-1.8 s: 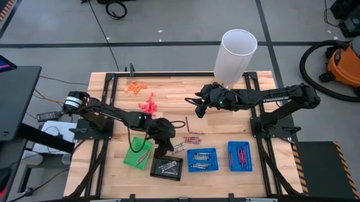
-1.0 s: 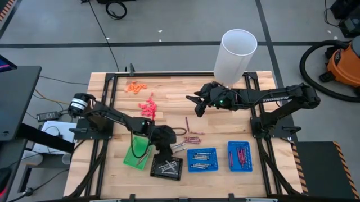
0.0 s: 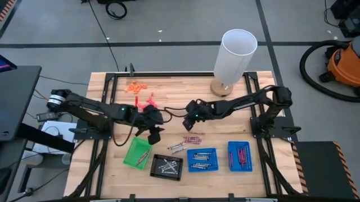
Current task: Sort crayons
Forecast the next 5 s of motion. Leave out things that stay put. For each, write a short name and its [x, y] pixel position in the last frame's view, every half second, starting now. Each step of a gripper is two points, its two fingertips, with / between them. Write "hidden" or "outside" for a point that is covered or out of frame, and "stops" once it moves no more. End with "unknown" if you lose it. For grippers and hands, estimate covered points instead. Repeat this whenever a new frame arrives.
dark red crayon: [187, 124] hidden hidden hidden hidden [190, 117] [194, 118] hidden hidden [234, 159] [234, 160]
robot's right gripper: [185, 118]/[188, 114] [185, 121]/[188, 118] [185, 124]/[188, 121] [187, 125]/[187, 125] [189, 122]/[189, 122] [189, 116]/[189, 116] [198, 121]/[198, 121] [223, 141]/[223, 141] [242, 151]/[243, 150] [238, 154]/[240, 152] [219, 136]/[222, 133]

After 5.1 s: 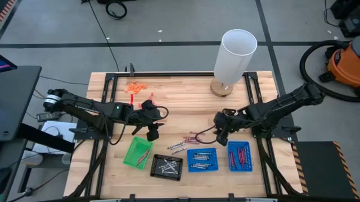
pink crayon: [197, 133] [197, 133] [197, 133] [197, 133] [196, 131] [193, 129] [184, 121] [173, 115] stops
robot's left gripper: [163, 118]/[164, 124] [164, 115]/[165, 121] [164, 116]/[165, 121] [164, 116]/[165, 121] [164, 114]/[165, 119] [164, 114]/[165, 119] [161, 114]/[163, 119] [165, 114]/[166, 120] [169, 113]/[170, 117] [170, 115]/[170, 116] [169, 118]/[169, 119]
robot's right gripper: [214, 133]/[216, 129] [197, 126]/[198, 122] [195, 134]/[196, 130] [199, 134]/[200, 130] [200, 132]/[200, 132] [197, 129]/[197, 129] [187, 122]/[187, 121] [177, 115]/[177, 115] [175, 115]/[175, 114] [174, 116]/[174, 115] [177, 121]/[177, 114]

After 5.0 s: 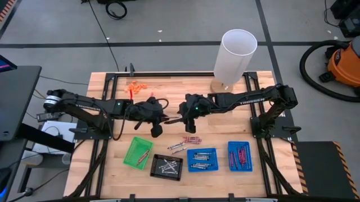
pink crayon: [172, 117] [153, 134] [142, 144] hidden hidden [141, 155] stops
robot's left gripper: [169, 118]/[169, 119] [148, 132]/[148, 133] [132, 150]/[132, 151] [126, 156]/[127, 157] [129, 156]/[130, 157] [136, 150]/[138, 155] [149, 135]/[148, 141] [157, 136]/[156, 142] [153, 132]/[154, 137] [158, 134]/[159, 138] [169, 137]/[170, 141]
robot's right gripper: [177, 121]/[177, 114] [178, 120]/[179, 109] [178, 118]/[179, 107] [175, 117]/[177, 106] [174, 117]/[177, 106] [174, 117]/[177, 106] [185, 121]/[188, 111] [188, 129]/[190, 121] [183, 129]/[184, 121] [183, 134]/[184, 127] [196, 118]/[199, 111]

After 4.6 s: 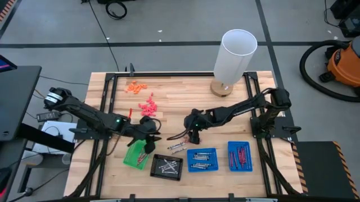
light blue crayon: [178, 146] [176, 146] [175, 145] [173, 145] [173, 140] [173, 135] [173, 132] [173, 131] hidden hidden hidden
gray crayon: [175, 146] [174, 145] [173, 144] [172, 144] [170, 139] [170, 139] [170, 139] [170, 139] hidden hidden hidden
robot's left gripper: [160, 134]/[161, 138] [170, 138]/[172, 143] [177, 142]/[179, 146] [175, 139]/[176, 143] [175, 137]/[175, 141] [174, 132]/[175, 137] [172, 127]/[173, 131] [170, 127]/[170, 131] [168, 131]/[168, 131] [178, 129]/[178, 129] [192, 146]/[192, 146]
robot's right gripper: [185, 133]/[186, 125] [199, 115]/[202, 108] [204, 110]/[208, 103] [205, 111]/[208, 104] [204, 111]/[208, 105] [203, 111]/[207, 104] [202, 111]/[207, 104] [202, 110]/[207, 104] [201, 111]/[205, 104] [200, 105]/[205, 99] [209, 100]/[215, 94]

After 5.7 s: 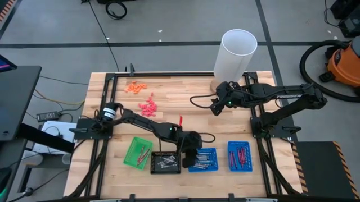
pink crayon: hidden [191, 137] [191, 137] [191, 137] [191, 137] [191, 136] [189, 130] hidden hidden hidden hidden
robot's left gripper: [198, 154]/[198, 159] [191, 133]/[190, 139] [190, 132]/[190, 138] [192, 131]/[192, 137] [188, 133]/[188, 138] [187, 135]/[187, 135] [187, 132]/[187, 132] [168, 129]/[168, 129] [150, 146]/[150, 146] [135, 151]/[135, 152] [132, 153]/[132, 154]
robot's right gripper: [212, 100]/[217, 94] [212, 101]/[218, 95] [212, 101]/[217, 96] [211, 101]/[216, 95] [210, 101]/[216, 95] [210, 101]/[216, 95] [207, 104]/[213, 98] [206, 101]/[211, 96] [204, 98]/[209, 92] [201, 95]/[206, 89] [200, 93]/[205, 87]

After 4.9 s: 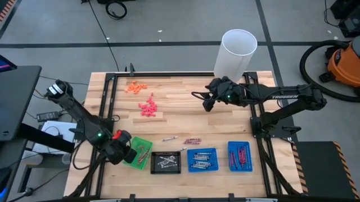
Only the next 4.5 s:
gray crayon: [170, 139] [170, 139] [170, 139] [170, 139] [170, 139] [170, 139] [170, 139] hidden hidden [170, 159]
robot's left gripper: [131, 152]/[131, 153] [130, 154]/[134, 156] [139, 148]/[142, 151] [152, 139]/[153, 143] [167, 135]/[168, 140] [169, 138]/[170, 141] [169, 140]/[169, 140] [169, 151]/[169, 152] [165, 161]/[165, 161] [167, 160]/[167, 161]
robot's right gripper: [200, 93]/[205, 87] [200, 93]/[205, 87] [197, 101]/[201, 94] [192, 107]/[196, 101] stops

